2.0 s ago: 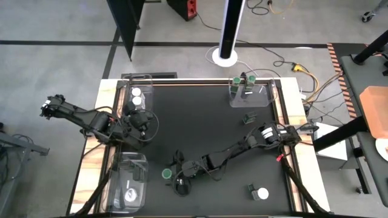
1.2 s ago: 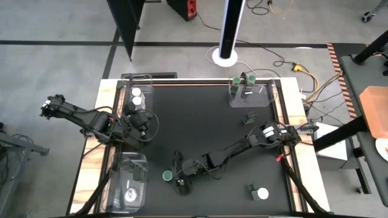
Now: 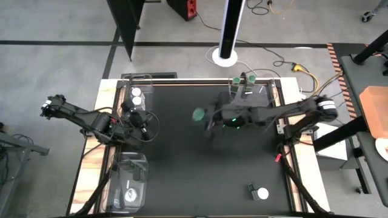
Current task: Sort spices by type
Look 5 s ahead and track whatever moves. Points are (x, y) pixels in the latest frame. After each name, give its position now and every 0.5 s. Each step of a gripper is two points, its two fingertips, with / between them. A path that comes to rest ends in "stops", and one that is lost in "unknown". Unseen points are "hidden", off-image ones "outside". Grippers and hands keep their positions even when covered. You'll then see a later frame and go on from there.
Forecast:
green-capped spice bottle: (199, 117) (231, 90) (244, 87) (251, 89) (256, 90) (257, 91) (258, 92) (259, 93) stops
right gripper: (199, 113)/(198, 122) (232, 87)/(229, 95) (244, 85)/(240, 93) (252, 87)/(248, 94) (257, 88)/(253, 95) (258, 89)/(254, 96) (259, 90)/(255, 97) (260, 90)/(256, 98) stops

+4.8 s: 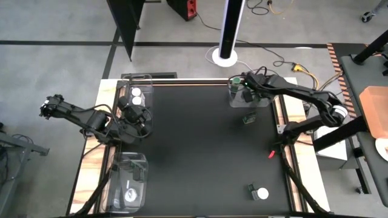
left gripper: (132, 105)/(146, 115) (132, 105)/(146, 115) (132, 105)/(146, 115) (132, 105)/(146, 115) (132, 105)/(147, 115) (136, 109)/(151, 119) (145, 114)/(158, 127) (141, 109)/(154, 121) (134, 105)/(148, 117) (133, 105)/(147, 116) (136, 107)/(150, 118)
right gripper: (261, 91)/(257, 99) (262, 91)/(258, 99) (263, 91)/(258, 99) (263, 90)/(257, 101) (260, 88)/(253, 102) (236, 102)/(227, 121) (240, 115)/(241, 133) (241, 111)/(249, 127) (242, 111)/(250, 125) (244, 113)/(249, 125) (246, 114)/(250, 123)

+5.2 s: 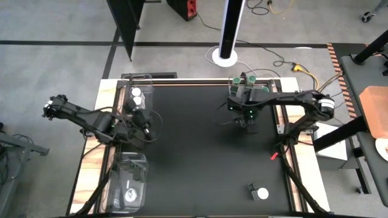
black-capped spice bottle with green label: (249, 118) (224, 126) (200, 134) (184, 139) (181, 140) (180, 143) (179, 140) (181, 147) (188, 163) (197, 164) (201, 159)
left gripper: (137, 108)/(151, 119) (147, 120)/(158, 132) (156, 132)/(166, 145) (163, 140)/(171, 153) (167, 140)/(175, 153) (171, 141)/(176, 150) (171, 140)/(175, 147) (174, 146)/(177, 154) (182, 159)/(182, 168) (190, 158)/(189, 168) (193, 153)/(194, 163)
right gripper: (246, 114)/(250, 122) (223, 122)/(226, 130) (200, 130)/(203, 137) (185, 135)/(188, 142) (183, 137)/(185, 144) (182, 138)/(184, 147) (189, 135)/(192, 147) (197, 135)/(201, 151) (200, 144)/(207, 161) (200, 151)/(211, 167) (202, 152)/(209, 165)

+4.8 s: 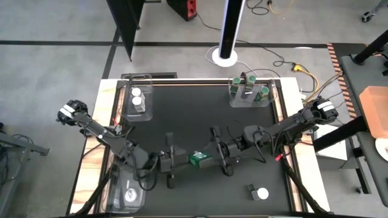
black-capped spice bottle with green label: (201, 159) (201, 158) (196, 142) (196, 139) (196, 139) (196, 139) (187, 144) (153, 177) (125, 194) (124, 189) (127, 181)
left gripper: (194, 154)/(194, 163) (192, 152)/(193, 163) (180, 139)/(185, 159) (185, 134)/(186, 156) (186, 133)/(186, 153) (191, 136)/(191, 147) (183, 140)/(183, 148) (150, 173)/(149, 180) (124, 190)/(124, 198) (122, 185)/(122, 193) (125, 177)/(124, 185)
right gripper: (201, 151)/(212, 167) (204, 154)/(206, 162) (198, 139)/(199, 147) (198, 136)/(198, 144) (198, 136)/(198, 144) (198, 135)/(198, 145) (201, 136)/(201, 148) (204, 142)/(204, 154) (204, 144)/(206, 157) stops

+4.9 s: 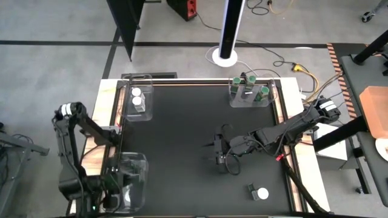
black-capped spice bottle with green label: (126, 180) (130, 183) (132, 186) (132, 188) (133, 188) (133, 188) hidden hidden hidden hidden hidden
left gripper: (124, 177)/(124, 185) (128, 180)/(127, 188) (129, 182)/(128, 190) (130, 181)/(128, 193) (133, 174)/(133, 190) (140, 162)/(142, 179) (146, 149)/(152, 164) (148, 147)/(153, 163) stops
right gripper: (202, 145)/(206, 159) (202, 145)/(206, 159) (202, 145)/(206, 159) (202, 145)/(206, 159) (206, 146)/(209, 160) (215, 149)/(218, 164) (234, 168)/(243, 180) (247, 184)/(260, 193) (248, 184)/(262, 193) (251, 187)/(264, 196) (252, 188)/(264, 198)

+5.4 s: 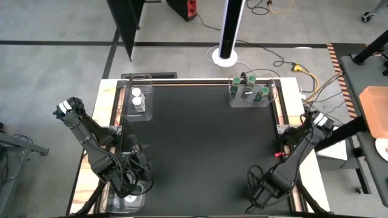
white-capped spice bottle: hidden hidden hidden hidden hidden hidden hidden hidden (198, 151) (188, 140) (185, 123)
left gripper: (149, 145)/(153, 160) (149, 145)/(153, 160) (149, 145)/(153, 160) (149, 145)/(153, 160) (149, 145)/(153, 161) (149, 145)/(154, 161) (153, 148)/(157, 163) (158, 152)/(162, 167) (164, 157)/(167, 171) (166, 157)/(169, 171) (167, 141)/(172, 155)
right gripper: (253, 188)/(264, 199) (253, 189)/(264, 199) (254, 189)/(263, 199) (255, 189)/(262, 198) (256, 190)/(261, 198) (256, 190)/(261, 198) (245, 181)/(248, 189) (226, 166)/(227, 174) (208, 151)/(206, 159) (193, 136)/(192, 144) (189, 119)/(190, 127)

